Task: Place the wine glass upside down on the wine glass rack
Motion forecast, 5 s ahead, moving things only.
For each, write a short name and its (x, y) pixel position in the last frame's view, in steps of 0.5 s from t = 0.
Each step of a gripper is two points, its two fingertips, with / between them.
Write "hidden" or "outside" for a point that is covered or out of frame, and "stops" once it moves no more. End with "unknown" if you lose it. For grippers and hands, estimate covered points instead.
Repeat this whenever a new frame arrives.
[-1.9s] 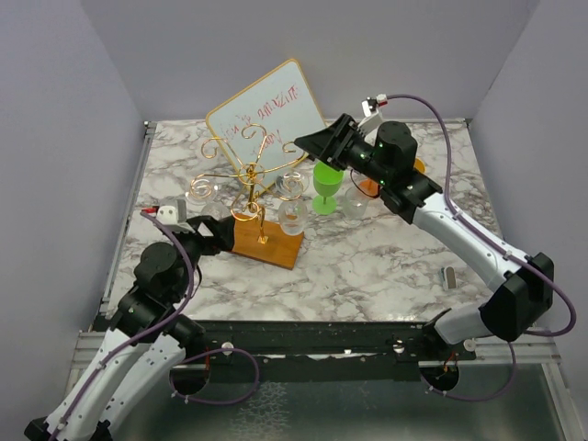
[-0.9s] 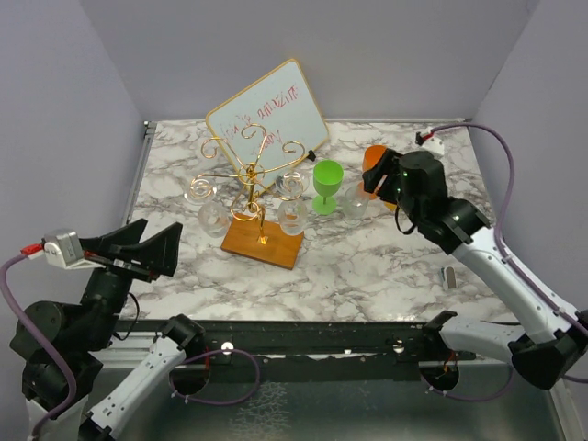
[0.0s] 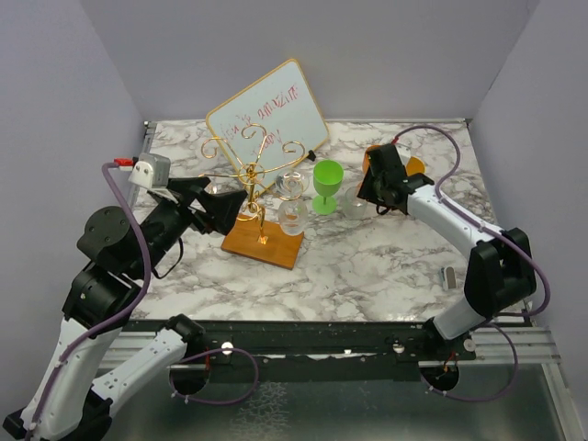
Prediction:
clear wine glass: (356, 198) (356, 195) (365, 172) (372, 137) (373, 113) (371, 117) (369, 123) (365, 134) (361, 144) (364, 151) (367, 161)
robot's left gripper: (214, 178)/(247, 190) (227, 176)/(258, 190) (247, 160)/(271, 178) (304, 129)/(316, 124) (355, 115)/(359, 96) (369, 119)/(371, 98) (372, 119)/(373, 104) (360, 123)/(366, 114) (360, 135)/(370, 134) (371, 149)/(381, 151) (373, 157)/(383, 163)
robot's right gripper: (363, 193)/(376, 197) (368, 200)/(368, 200) (384, 174)/(385, 174) (401, 127)/(402, 127) (394, 112)/(394, 111) (391, 114)/(392, 113) (386, 117)/(387, 117) (387, 150)/(402, 139) (379, 179)/(404, 156) (352, 179)/(373, 158) (352, 195)/(366, 176)

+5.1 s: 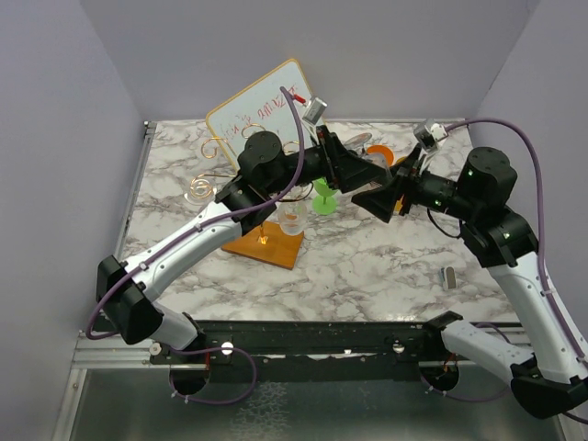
clear wine glass: (367, 164) (365, 165) (364, 166) (364, 170) (364, 173) (364, 175) (362, 176) (358, 179) (318, 207) (289, 225) (284, 222)
robot's left gripper: (374, 159)/(384, 167) (371, 162)/(382, 170) (369, 161)/(380, 170) (369, 161)/(378, 174) (370, 165)/(378, 179) (371, 169)/(378, 183) (364, 166)/(375, 183) (334, 142)/(352, 161) (246, 108)/(282, 116) (209, 115)/(252, 112) (216, 115)/(259, 113)
robot's right gripper: (353, 198)/(367, 180) (350, 196)/(362, 180) (349, 196)/(360, 178) (354, 204)/(363, 184) (353, 201)/(361, 182) (354, 200)/(358, 183) (352, 206)/(356, 187) (351, 203)/(354, 179) (301, 242)/(303, 212) (276, 248)/(287, 223) (272, 235)/(287, 214)

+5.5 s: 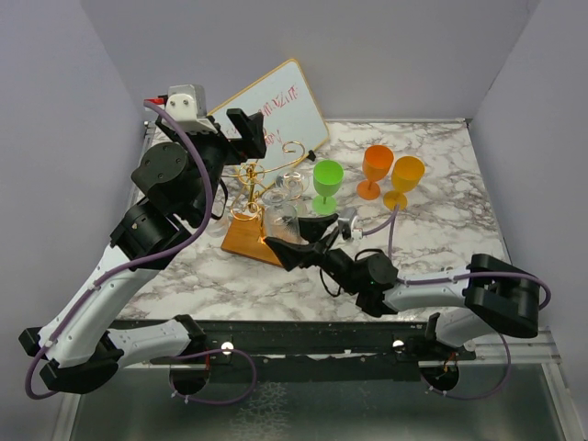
clear wine glass: (280, 220) (272, 219) (263, 217) (255, 217) (247, 221) (245, 227) (247, 231) (248, 230) (249, 229) (250, 226) (252, 224)
robot's left gripper: (217, 116)/(261, 114) (222, 120)/(265, 119) (223, 120)/(266, 120) (223, 120)/(266, 120) (222, 121)/(265, 121) (220, 121)/(263, 121) (220, 121)/(263, 121) (222, 121)/(264, 121) (225, 123)/(268, 124) stops
robot's right gripper: (267, 237)/(281, 218) (258, 239)/(271, 222) (249, 236)/(262, 219) (243, 236)/(255, 220) (235, 243)/(246, 225) (233, 254)/(240, 233) (237, 257)/(244, 235) (237, 256)/(246, 232) (238, 252)/(249, 228) (237, 247)/(249, 224) (244, 244)/(256, 223)

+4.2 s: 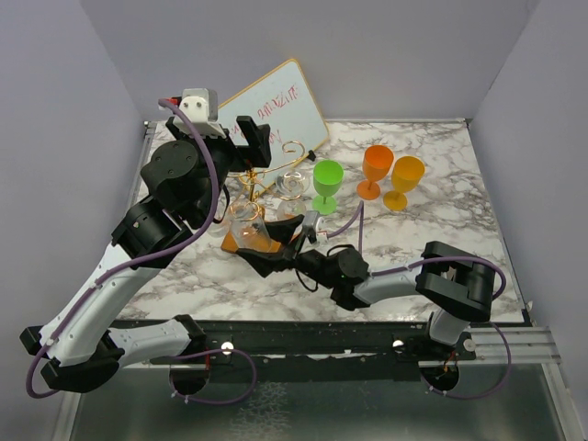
robot's left gripper: (225, 125)/(268, 125) (225, 125)/(268, 126) (225, 126)/(268, 126) (226, 126)/(269, 126) (227, 127)/(269, 127) (227, 127)/(269, 128) (224, 138)/(266, 141) (208, 164)/(247, 172) (210, 169)/(249, 178) (213, 171)/(250, 177) (215, 171)/(253, 177)
robot's right gripper: (238, 250)/(249, 226) (238, 245)/(250, 223) (246, 245)/(259, 223) (248, 241)/(261, 221) (248, 246)/(263, 224) (251, 252)/(268, 226) (274, 266)/(287, 239) (312, 220)/(341, 209) (344, 169)/(371, 179) (338, 177)/(359, 181) (340, 175)/(344, 175)

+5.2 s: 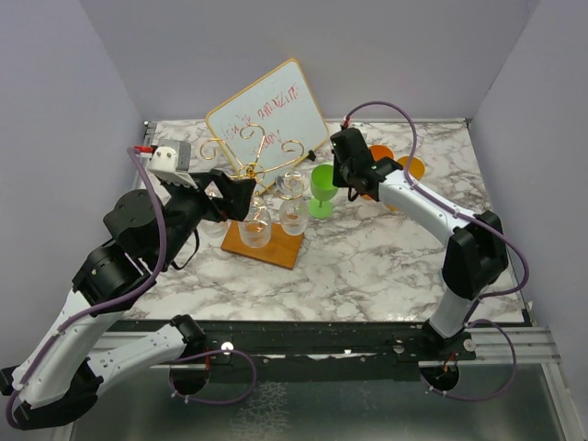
green wine glass: (322, 189) (331, 152) (345, 109) (349, 105) (351, 110) (356, 113) (363, 151) (361, 163) (356, 159) (352, 155) (340, 146)
robot's left gripper: (219, 174)/(256, 179) (249, 169)/(281, 172) (289, 137)/(311, 127) (327, 101)/(335, 87) (330, 84)/(331, 83) (339, 81)/(339, 81) (370, 134)/(370, 134) (371, 155)/(371, 155) (365, 149)/(365, 149) (364, 149)/(364, 149) (347, 136)/(362, 168)
robot's right gripper: (338, 177)/(339, 177) (355, 146)/(355, 146) (376, 114)/(376, 114) (385, 111)/(385, 111) (383, 119)/(383, 119) (394, 167)/(409, 156) (416, 155)/(438, 148) (387, 139)/(399, 139) (379, 150)/(387, 152) (371, 141)/(373, 142) (358, 136)/(358, 136)

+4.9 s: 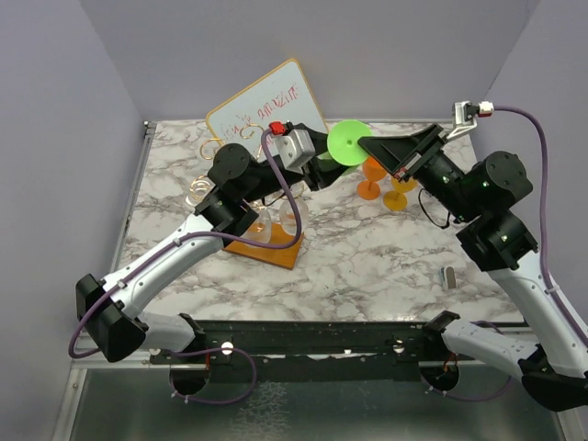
green wine glass: (344, 150) (329, 137) (305, 126) (277, 143) (277, 159) (290, 158) (307, 160) (305, 157) (296, 161) (289, 165) (291, 165)
robot's left gripper: (354, 141)/(361, 156) (309, 125)/(338, 158) (221, 140)/(261, 150) (165, 158)/(208, 159) (165, 162)/(207, 162) (167, 162)/(208, 163) (168, 163)/(209, 164) (169, 164)/(211, 164) (173, 166)/(214, 167) (174, 166)/(216, 167) (188, 168)/(228, 173)
robot's right gripper: (361, 138)/(361, 138) (348, 119)/(348, 119) (306, 112)/(306, 112) (276, 129)/(277, 129) (275, 145)/(275, 145) (290, 142)/(290, 142) (304, 141)/(304, 141) (302, 135)/(302, 136) (296, 132)/(304, 137) (303, 132)/(318, 140) (358, 153)/(381, 157)

